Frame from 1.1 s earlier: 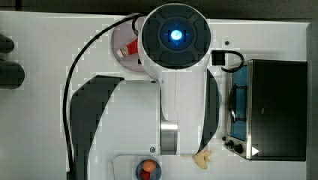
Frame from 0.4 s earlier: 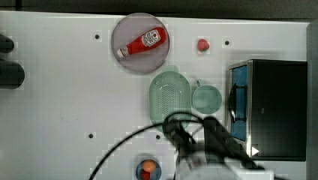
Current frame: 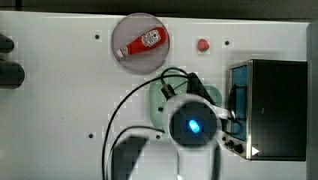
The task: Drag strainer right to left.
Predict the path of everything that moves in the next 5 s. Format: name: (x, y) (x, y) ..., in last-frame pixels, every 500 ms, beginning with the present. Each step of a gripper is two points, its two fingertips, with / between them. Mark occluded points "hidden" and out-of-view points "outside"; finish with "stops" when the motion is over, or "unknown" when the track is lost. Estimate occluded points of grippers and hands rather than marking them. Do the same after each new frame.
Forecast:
green oval strainer: (170, 102) (170, 102) (169, 102) (163, 102) (157, 102) (148, 103) (129, 104) (107, 104) (89, 101) (73, 102) (57, 104)
gripper: (184, 121)/(169, 96) (169, 127)/(163, 106) (165, 118)/(162, 98) (159, 121)/(157, 102) (146, 121)/(145, 101) (133, 119)/(132, 99) (110, 120)/(110, 100) (89, 120)/(88, 99) (71, 117)/(70, 97) (59, 116)/(60, 96) (55, 121)/(55, 101)

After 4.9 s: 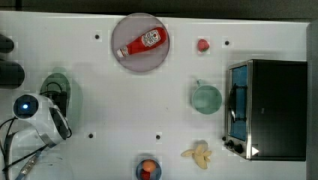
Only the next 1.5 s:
green oval strainer: (56, 103) (60, 105) (65, 106) (70, 108)
gripper: (56, 122)/(57, 102) (63, 129)/(63, 108) (82, 102)/(72, 75) (215, 99)/(198, 66)

